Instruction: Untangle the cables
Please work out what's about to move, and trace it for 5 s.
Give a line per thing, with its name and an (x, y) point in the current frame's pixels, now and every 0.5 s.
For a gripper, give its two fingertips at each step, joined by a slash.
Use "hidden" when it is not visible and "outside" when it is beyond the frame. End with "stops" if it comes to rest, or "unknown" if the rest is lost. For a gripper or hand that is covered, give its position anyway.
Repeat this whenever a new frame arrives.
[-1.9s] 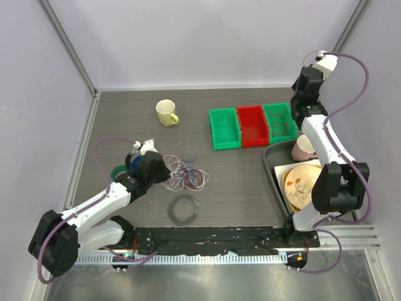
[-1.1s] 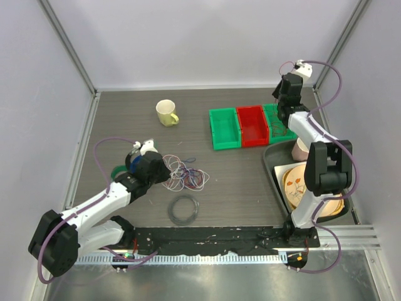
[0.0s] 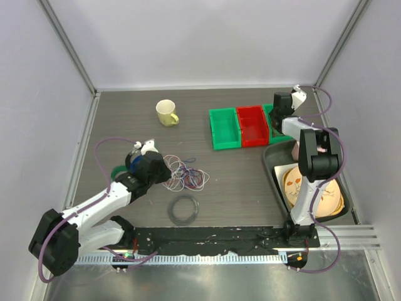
thin blue cable: (187, 170) (187, 170) (187, 170) (187, 170) (187, 170) (188, 169) (200, 163) (227, 154) hidden (233, 159) (202, 165)
white cable: (182, 174) (182, 174) (183, 174) (183, 174) (182, 173) (180, 172) (178, 169) (170, 168) (158, 176) (156, 179) (157, 181)
thin red cable: (190, 177) (190, 177) (190, 177) (190, 177) (190, 177) (190, 176) (192, 169) (189, 166) (168, 178) stops
thin dark blue cable: (190, 177) (190, 177) (190, 177) (190, 177) (190, 177) (190, 177) (195, 172) (193, 165) (170, 178) stops
robot's left gripper: (169, 171)/(170, 171) (171, 171)/(171, 171) (173, 171)/(173, 171) (174, 171)/(174, 171) (173, 168)/(173, 168) (172, 167)/(172, 167) (149, 162)/(150, 162) (122, 165)/(122, 164) (114, 170)/(115, 169) (146, 163)/(162, 153) (190, 160)/(204, 161)
robot's right gripper: (277, 114)/(278, 114) (275, 118)/(277, 119) (271, 102)/(283, 110) (251, 108)/(270, 112) (197, 181)/(205, 167) (188, 174)/(189, 172) (218, 146)/(219, 146) (263, 140)/(264, 140) (284, 144)/(284, 144) (249, 141)/(250, 141) (216, 155)/(216, 155)

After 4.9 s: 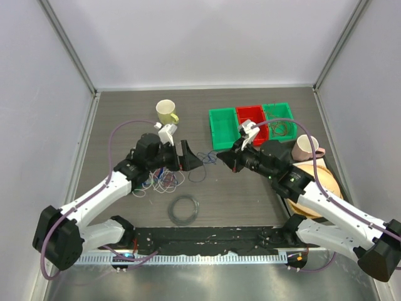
thin blue cable: (203, 163) (200, 170) (203, 153) (200, 145) (196, 146) (179, 161) (183, 165) (186, 167) (187, 167) (186, 163) (183, 154)
robot's left gripper: (187, 162)/(202, 162) (195, 152)/(207, 163) (194, 154)/(194, 154) (144, 148)/(145, 148) (141, 148)/(141, 148) (175, 149)/(176, 149) (177, 151)/(177, 151) (178, 150)/(178, 150) (180, 151)/(180, 151) (182, 151)/(183, 151) (183, 153)/(183, 154)
robot's right gripper: (218, 154)/(218, 154) (211, 160)/(211, 160) (231, 142)/(231, 142) (281, 138)/(281, 138) (272, 137)/(273, 137) (207, 162)/(219, 147) (185, 158)/(198, 144) (192, 165)/(206, 154) (177, 163)/(190, 155) (171, 162)/(180, 156) (169, 142)/(175, 140)

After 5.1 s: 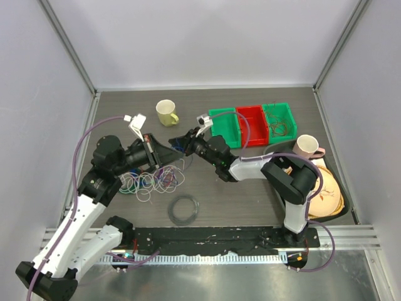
thin blue cable: (182, 153) (185, 135) (260, 128) (232, 158) (225, 167) (222, 172) (223, 157) (202, 151) (208, 166) (205, 176) (202, 176)
robot's left gripper: (183, 154)/(183, 154) (152, 144)/(152, 144) (136, 148)/(154, 142) (189, 143)/(200, 145) (206, 140)/(216, 148) (215, 152)/(220, 163) (211, 147)/(211, 147) (168, 145)/(168, 145) (197, 160)/(197, 160) (204, 164)/(204, 164) (205, 164)/(205, 164)
robot's right gripper: (170, 141)/(173, 139) (211, 124)/(211, 124) (271, 120)/(271, 120) (235, 135)/(235, 135) (223, 146)/(223, 145) (221, 148)/(221, 148) (241, 135)/(241, 135) (280, 138)/(280, 138) (224, 150)/(225, 149) (211, 164)/(216, 156) (212, 167)/(218, 156)

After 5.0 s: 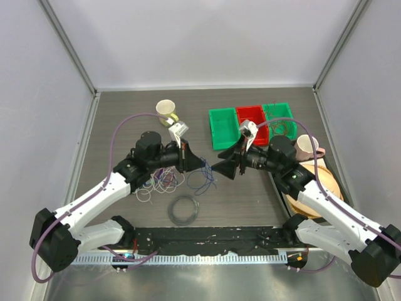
thin blue cable: (202, 176) (205, 176) (204, 180) (218, 158) (232, 134) (247, 109) (250, 116) (251, 127) (251, 131) stops
robot's left gripper: (205, 164)/(205, 164) (205, 165)/(205, 165) (205, 168)/(205, 168) (204, 168)/(204, 168) (193, 161)/(206, 171) (175, 166)/(192, 168) (166, 172)/(185, 173) (157, 174)/(177, 172) (156, 173)/(177, 170) (157, 175)/(171, 168) (163, 173)/(163, 173)
robot's right gripper: (212, 167)/(218, 156) (214, 159)/(226, 153) (214, 164)/(222, 153) (203, 174)/(208, 163) (219, 148)/(219, 148) (256, 101)/(256, 101) (259, 105)/(259, 105) (255, 124)/(257, 124) (245, 115)/(264, 119) (236, 146)/(251, 145) (237, 144)/(251, 143)

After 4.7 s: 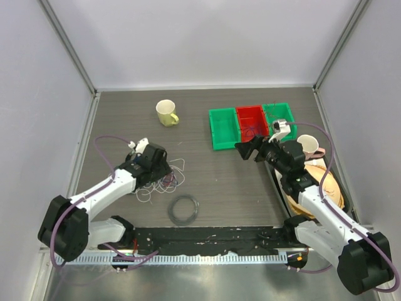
white cable: (154, 181) (155, 181) (161, 181) (167, 181) (168, 184) (168, 184) (169, 184) (168, 184) (167, 184) (166, 181) (166, 177)
thin red cable: (166, 179) (167, 177) (187, 168) (209, 157) (208, 173) (210, 177) (209, 179) (208, 177) (204, 170) (210, 158) (214, 145)
thin dark blue cable: (169, 179) (169, 179) (185, 176) (201, 172) (198, 183) (202, 185) (200, 188) (200, 187) (201, 177) (210, 168) (214, 159)
robot's left gripper: (158, 175)/(168, 169) (167, 165)/(167, 164) (189, 139)/(189, 139) (215, 134)/(215, 134) (215, 146)/(215, 146) (211, 150)/(211, 151) (211, 156)/(211, 157) (211, 148)/(211, 148) (209, 141)/(209, 141) (191, 145)/(203, 150) (192, 171)/(205, 173)
robot's right gripper: (236, 144)/(251, 143) (234, 146)/(248, 143) (221, 161)/(230, 150) (215, 166)/(225, 150) (213, 158)/(222, 138) (217, 171)/(222, 145) (211, 161)/(216, 132) (196, 166)/(200, 141) (191, 144)/(192, 143) (207, 133)/(208, 133) (216, 121)/(216, 121)

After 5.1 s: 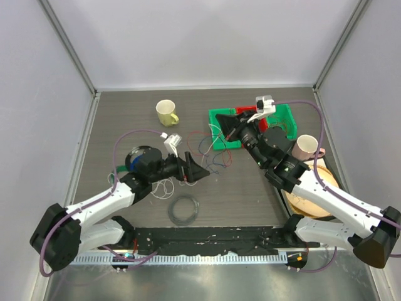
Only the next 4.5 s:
white cable: (166, 176) (168, 176) (167, 175) (164, 177) (159, 182) (158, 185) stops
thin red cable: (213, 141) (224, 130) (225, 123) (250, 122) (276, 114) hidden (301, 94) (296, 96) (273, 94) (274, 117)
thin dark blue cable: (213, 156) (220, 147) (220, 148) (214, 146) (199, 144) hidden hidden hidden hidden hidden
robot's left gripper: (197, 168)/(209, 172) (220, 161)/(231, 171) (230, 166)/(230, 167) (196, 161)/(196, 161) (154, 161)/(154, 161) (133, 170)/(133, 170) (136, 170)/(136, 170) (140, 165)/(140, 165) stops
robot's right gripper: (217, 115)/(217, 115) (220, 108)/(221, 108) (228, 101)/(228, 101) (268, 100)/(269, 100) (323, 87)/(323, 88) (371, 75)/(371, 75) (354, 56)/(354, 56) (312, 77)/(312, 77) (292, 73)/(292, 73) (301, 94)/(301, 94)

